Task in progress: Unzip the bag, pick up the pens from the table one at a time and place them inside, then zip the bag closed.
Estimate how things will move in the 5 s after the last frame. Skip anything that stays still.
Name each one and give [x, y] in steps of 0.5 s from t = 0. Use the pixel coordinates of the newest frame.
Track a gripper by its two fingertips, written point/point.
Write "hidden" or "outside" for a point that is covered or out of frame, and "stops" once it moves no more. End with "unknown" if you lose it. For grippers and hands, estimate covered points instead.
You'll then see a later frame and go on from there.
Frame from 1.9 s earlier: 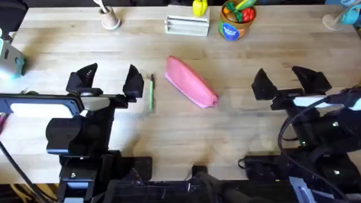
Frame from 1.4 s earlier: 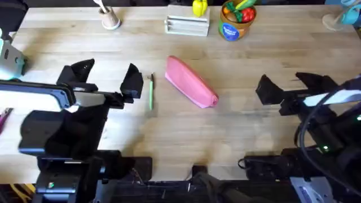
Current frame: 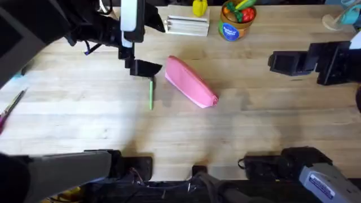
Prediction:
robot's left gripper: [169, 34]/[167, 65] [183, 50]/[179, 75] [181, 53]/[178, 78] [180, 59]/[177, 82] [178, 70]/[178, 70] stops
robot's right gripper: [276, 59]/[309, 58] [276, 59]/[309, 58] [276, 59]/[309, 58] [276, 59]/[309, 58] [273, 63]/[304, 64] [231, 92]/[252, 89] [208, 102]/[227, 96] [208, 103]/[219, 100] [213, 103]/[215, 102] [221, 103]/[221, 103] [225, 88]/[225, 88]

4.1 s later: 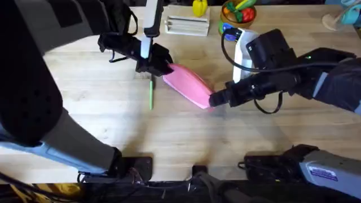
pink zippered pouch: [190, 85] [194, 83] [197, 82] [199, 77] [192, 72] [182, 64] [180, 63] [188, 73] [191, 77] stops
robot's left gripper: [178, 69]/[178, 69] [180, 70]/[180, 70] [181, 69]/[181, 69] [182, 69]/[182, 69] [176, 69]/[176, 69] [170, 68]/[170, 68] [170, 69]/[170, 69] [177, 69]/[177, 69] stops
robot's right gripper: [213, 103]/[215, 103] [221, 99]/[221, 99] [227, 86]/[228, 86] [231, 73]/[231, 73] [215, 63]/[215, 63] [191, 44]/[191, 44] [189, 46]/[189, 46] [229, 51]/[257, 44] [232, 55]/[261, 55] [224, 59]/[248, 74] [225, 73]/[236, 79]

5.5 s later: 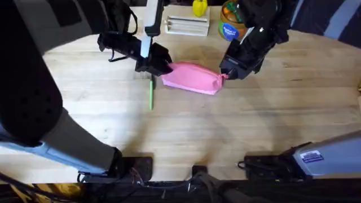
pink zippered pouch: [191, 77] [191, 75] [190, 73] [188, 70] stops
robot's left gripper: [177, 69]/[177, 69] [178, 69]/[178, 69] [177, 69]/[177, 69] [175, 68]/[175, 68] [176, 69]/[176, 69] [179, 57]/[177, 81] [171, 54]/[170, 78] [144, 45]/[149, 69] stops
robot's right gripper: [230, 76]/[231, 77] [225, 56]/[225, 56] [193, 49]/[193, 49] [167, 44]/[169, 46] [188, 22]/[209, 36] [193, 37]/[210, 17] [197, 43]/[206, 14] [198, 51]/[203, 24] [199, 46]/[199, 46] [195, 53]/[195, 52] [187, 67]/[187, 67]

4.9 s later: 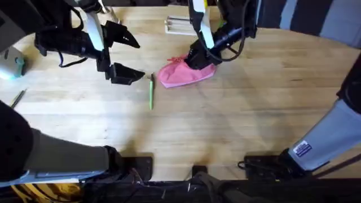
green pen: [151, 92] [151, 92] [151, 92] [151, 92] [151, 92] [151, 92] [151, 92] [152, 92] [154, 92] [157, 91] [140, 66]
robot's left gripper: [144, 47]/[149, 71] [144, 47]/[149, 71] [143, 50]/[148, 74] [130, 53]/[143, 75] [130, 61]/[149, 68] [140, 84]/[164, 87] [143, 87]/[168, 92] [144, 87]/[169, 91] [144, 87]/[168, 92] [160, 88]/[160, 88] [145, 62]/[145, 62]
robot's right gripper: [189, 65]/[189, 65] [185, 82]/[181, 61] [185, 76]/[181, 53] [205, 34]/[211, 2] [220, 15]/outside [225, 9]/outside [224, 5]/outside stops

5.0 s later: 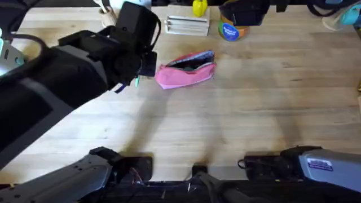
green pen: [140, 66] [187, 36] [191, 59] [188, 68] stops
robot's left gripper: [145, 62]/[145, 62] [189, 25]/[189, 25] [203, 61]/[203, 61] [185, 67]/[188, 71] [180, 58]/[196, 76] [148, 42]/[171, 62] [132, 57]/[153, 73] [131, 73]/[145, 88] [134, 77]/[143, 96] [134, 73]/[141, 95] [134, 72]/[141, 95]
robot's right gripper: [224, 4]/outside [224, 4]/outside [227, 1]/outside [227, 1]/outside [227, 1]/outside [221, 30]/[234, 0] [210, 47]/[222, 31] [191, 52]/[209, 35] [158, 56]/[175, 39] [144, 70]/[160, 56] [151, 77]/[164, 66]

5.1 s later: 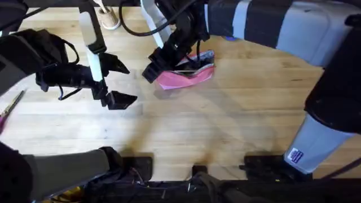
robot's left gripper: [134, 73]/[141, 95] [134, 74]/[141, 96] [134, 74]/[142, 96] [135, 75]/[142, 97] [145, 67]/[152, 90] [162, 64]/[166, 83] [165, 71]/[165, 72] [166, 71]/[166, 71] [166, 69]/[166, 69] [167, 71]/[167, 71] [167, 72]/[167, 72]
robot's right gripper: [152, 79]/[164, 68] [155, 77]/[159, 73] [157, 75]/[157, 75] [155, 63]/[155, 63] [155, 58]/[155, 58] [155, 58]/[155, 58] [155, 59]/[155, 59] [177, 51]/[177, 51] [193, 42]/[193, 42] [220, 44]/[220, 44] [221, 46]/[224, 48]

